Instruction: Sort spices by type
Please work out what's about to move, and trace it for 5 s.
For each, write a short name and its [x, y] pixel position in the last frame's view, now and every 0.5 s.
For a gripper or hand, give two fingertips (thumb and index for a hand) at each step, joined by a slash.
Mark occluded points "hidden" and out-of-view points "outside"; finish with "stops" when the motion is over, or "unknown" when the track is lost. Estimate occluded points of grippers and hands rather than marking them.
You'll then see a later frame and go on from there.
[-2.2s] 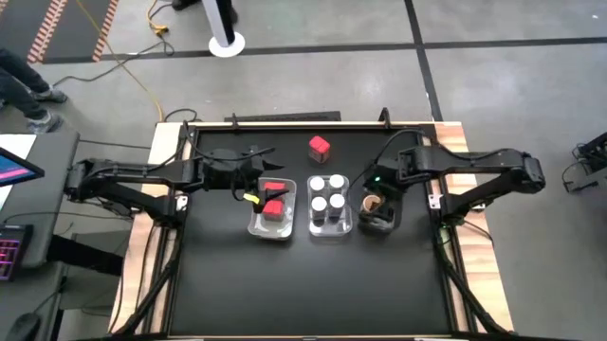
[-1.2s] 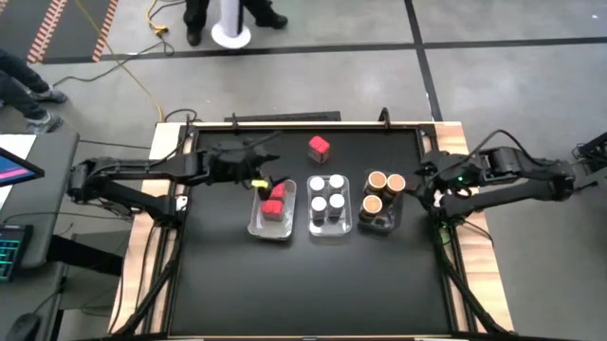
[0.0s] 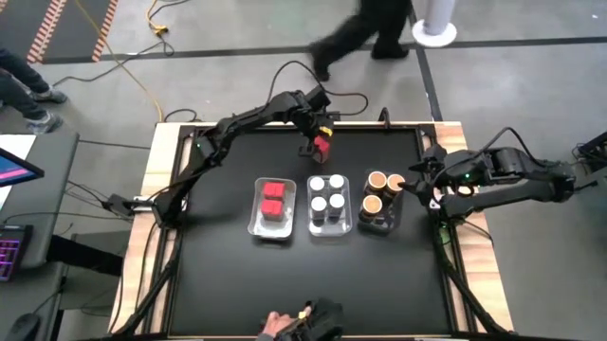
red-lidded spice tin: [319, 149] [319, 150] [318, 152] [317, 144] [301, 170] [279, 205] [269, 218] [271, 222] [273, 225] stops
hand on the left: [308, 310]/[287, 315] [311, 309]/[288, 311] [307, 316]/[289, 314] [293, 334]/[279, 330] outside outside outside outside outside outside outside
robot's left gripper: [326, 135]/[321, 152] [325, 139]/[317, 155] [324, 146]/[317, 158] [320, 138]/[316, 148] [298, 165]/[297, 178] [270, 192]/[272, 206] [271, 210]/[269, 224] [275, 219]/[273, 232] stops

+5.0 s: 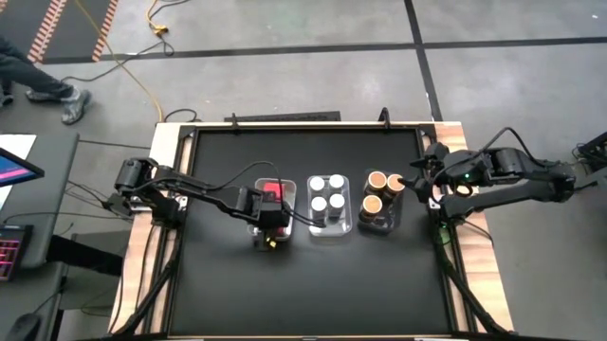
robot's left gripper: [277, 221]/[276, 235] [276, 223]/[274, 237] [276, 223]/[275, 237] [276, 221]/[275, 238] [278, 217]/[277, 235] [276, 211]/[275, 230] [276, 211]/[275, 230] [276, 211]/[275, 230] [277, 210]/[275, 229] [278, 205]/[275, 223] [276, 199]/[273, 217]
robot's right gripper: [397, 181]/[409, 164] [397, 181]/[409, 164] [397, 180]/[409, 164] [397, 180]/[409, 164] [397, 180]/[409, 164] [397, 181]/[409, 166] [397, 179]/[410, 166] [396, 180]/[408, 165] [395, 185]/[410, 171] [405, 198]/[427, 196] [395, 220]/[413, 218]

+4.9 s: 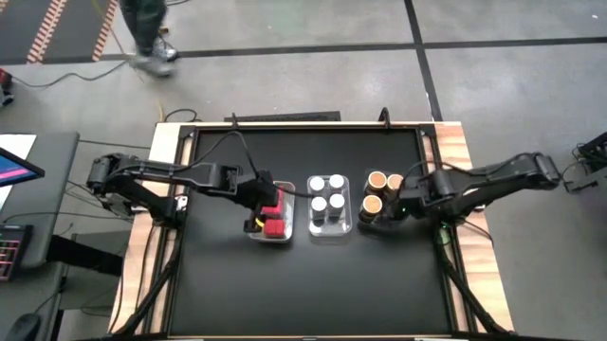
robot's left gripper: [276, 200]/[273, 218] [276, 195]/[273, 213] [276, 194]/[273, 212] [276, 194]/[273, 212] [276, 194]/[273, 212] [276, 194]/[273, 212] [268, 186]/[267, 205] [245, 186]/[245, 204] [242, 186]/[243, 204] stops
robot's right gripper: [397, 216]/[416, 214] [397, 220]/[411, 219] [402, 218]/[404, 218] [400, 218]/[402, 218] [398, 219]/[400, 219] [396, 220]/[404, 219] [401, 199]/[410, 196] [402, 200]/[406, 191] [400, 199]/[402, 189] [393, 200]/[395, 190] [381, 201]/[382, 189]

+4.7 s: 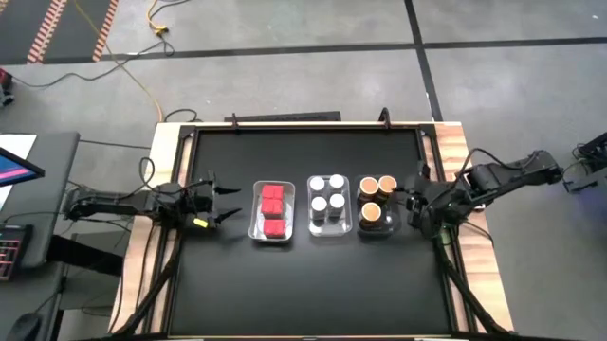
robot's right gripper: [391, 200]/[393, 190] [374, 206]/[375, 195] [368, 201]/[369, 190] [379, 200]/[379, 189] [381, 206]/[381, 196] [380, 203]/[380, 193] [380, 204]/[380, 193] [380, 204]/[380, 193] [376, 207]/[376, 197] stops

